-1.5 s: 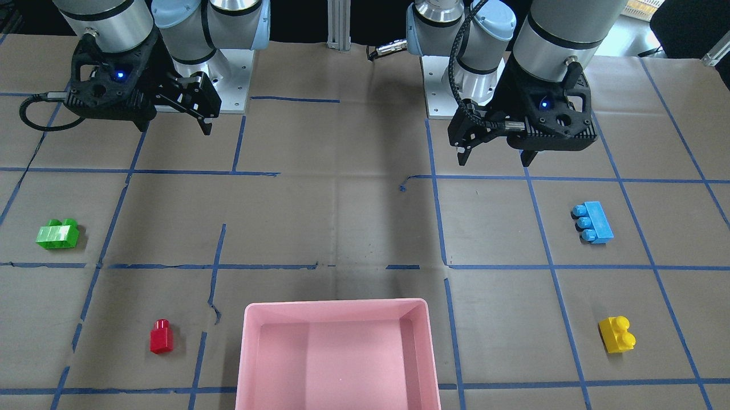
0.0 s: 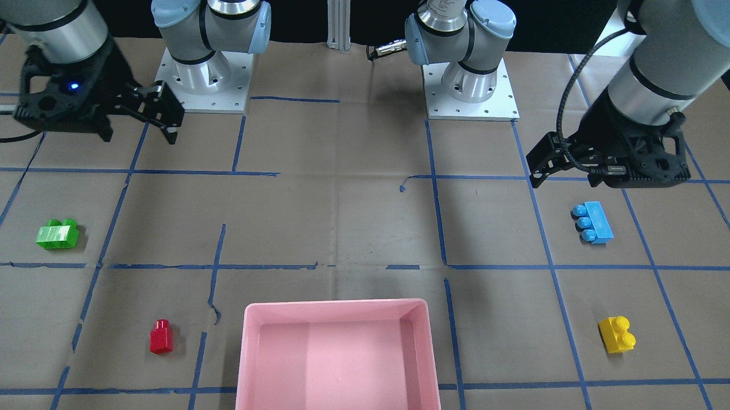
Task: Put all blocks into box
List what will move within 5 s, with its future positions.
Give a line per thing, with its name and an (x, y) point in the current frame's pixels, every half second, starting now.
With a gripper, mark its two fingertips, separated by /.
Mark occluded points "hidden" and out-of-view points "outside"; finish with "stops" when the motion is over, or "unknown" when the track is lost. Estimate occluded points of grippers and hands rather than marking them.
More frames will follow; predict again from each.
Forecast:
green block: (58, 235) (58, 235) (58, 235) (58, 235) (58, 235) (58, 235) (38, 237) (18, 240) (8, 244) (10, 248) (48, 250)
blue block: (592, 222) (592, 222) (592, 222) (592, 222) (592, 222) (592, 222) (595, 223) (597, 224) (598, 244) (579, 270) (504, 307)
robot's left gripper: (604, 190)/(554, 187) (622, 211)/(577, 206) (631, 237)/(589, 231) (630, 246)/(588, 239) (620, 235)/(583, 230) (607, 233)/(572, 230) (604, 232)/(576, 230) (605, 234)/(581, 232) (607, 262)/(580, 257) (562, 307)/(530, 300) (456, 355)/(422, 349)
robot's right gripper: (115, 158)/(56, 157) (20, 183)/outside (13, 217)/outside (47, 232)/outside (74, 231)/(30, 234) (79, 229)/(41, 232) (73, 230)/(42, 232) (25, 235)/outside (5, 236)/outside (78, 245)/(34, 241) (129, 247)/(85, 240)

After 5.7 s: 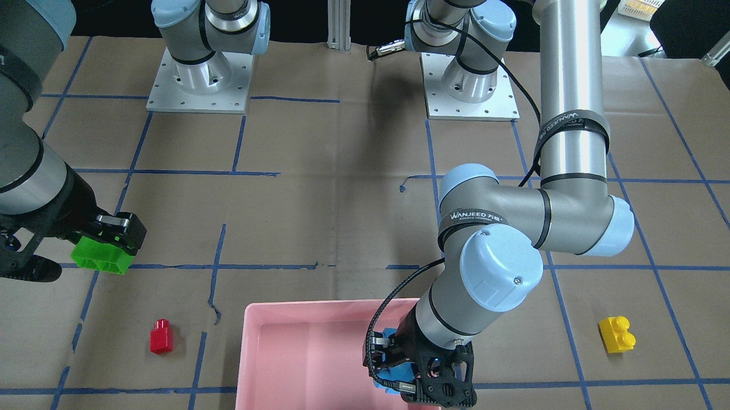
green block: (103, 254) (170, 295) (236, 337) (289, 364) (309, 358) (330, 352) stops
yellow block: (617, 335) (617, 335) (617, 335) (617, 335) (617, 335) (617, 335) (605, 341) (575, 348) (497, 356) (419, 364) (414, 362)
robot's left gripper: (408, 373)/(371, 369) (457, 376)/(405, 373) (576, 360)/(526, 361) (635, 341)/(589, 339) (647, 326)/(606, 325) (637, 336)/(599, 334) (618, 339)/(603, 338) (572, 354)/(554, 351) (450, 362)/(430, 360) (424, 357)/(395, 355) (466, 302)/(413, 299)
robot's right gripper: (135, 256)/(91, 250) (166, 297)/(121, 291) (262, 347)/(222, 339) (323, 353)/(285, 346) (319, 355)/(268, 348) (247, 323)/(187, 317) (167, 290)/(106, 291) (156, 302)/(98, 309) (176, 324)/(126, 333) (185, 322)/(139, 331) (173, 329)/(155, 333)

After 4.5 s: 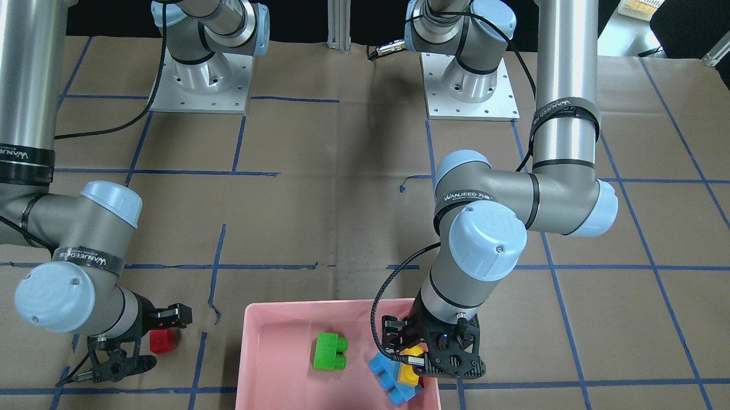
red block: (161, 337) (161, 337) (126, 356) (153, 356) (209, 349) (258, 353) (283, 355) (294, 357) (301, 358) stops
robot's left gripper: (427, 354)/(394, 352) (470, 294)/(416, 291) (499, 216)/(443, 213) (509, 187)/(451, 183) (515, 182)/(456, 178) stops
robot's right gripper: (185, 322)/(140, 331) (173, 330)/(155, 333) (146, 349)/(126, 352) (137, 345)/(115, 346) (239, 337)/(217, 336) (281, 344)/(258, 342) (300, 339)/(250, 336) (294, 334)/(240, 331) (255, 304)/(196, 301) (219, 225)/(157, 220) (204, 174)/(143, 169)

